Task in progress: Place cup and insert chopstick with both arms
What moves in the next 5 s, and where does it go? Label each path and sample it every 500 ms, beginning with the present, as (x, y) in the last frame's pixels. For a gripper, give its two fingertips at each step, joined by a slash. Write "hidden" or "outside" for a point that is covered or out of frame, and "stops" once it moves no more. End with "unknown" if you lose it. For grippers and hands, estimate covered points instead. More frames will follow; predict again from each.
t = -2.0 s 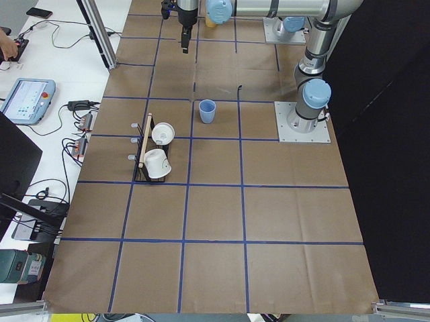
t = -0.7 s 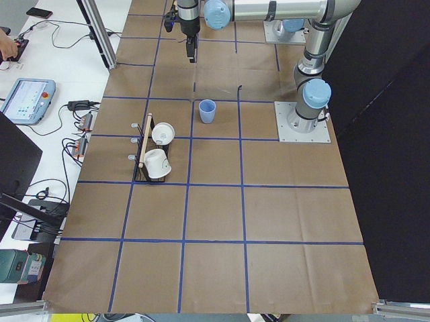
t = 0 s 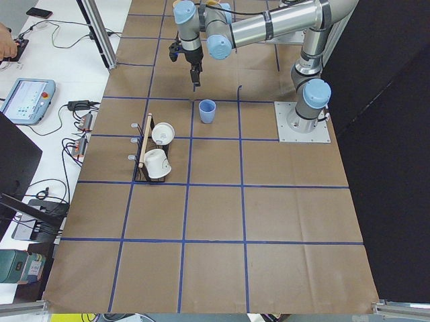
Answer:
light blue cup: (208, 111) (208, 111) (208, 111) (208, 111) (208, 111) (208, 111) (205, 103) (198, 84) (192, 65) (192, 61) (195, 60)
black robot gripper: (197, 87)/(196, 81) (200, 96)/(198, 91) (202, 103)/(200, 98) (202, 110)/(201, 104) (205, 111)/(203, 107) (208, 113)/(204, 109) (206, 105)/(203, 102) (201, 86)/(197, 82) (195, 66)/(192, 62) (196, 62)/(193, 58) (198, 61)/(195, 57)

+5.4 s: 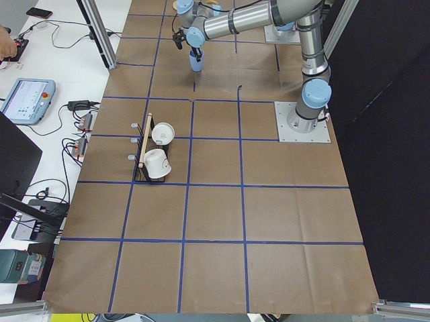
pink chopstick: hidden hidden hidden (193, 42) (195, 45) (195, 46) (195, 48) (196, 50) stops
black robot gripper: (200, 61)/(196, 57) (197, 55)/(195, 52) (195, 49)/(193, 46) (193, 43)/(192, 41) (195, 46)/(195, 44) (195, 47)/(195, 45) stops

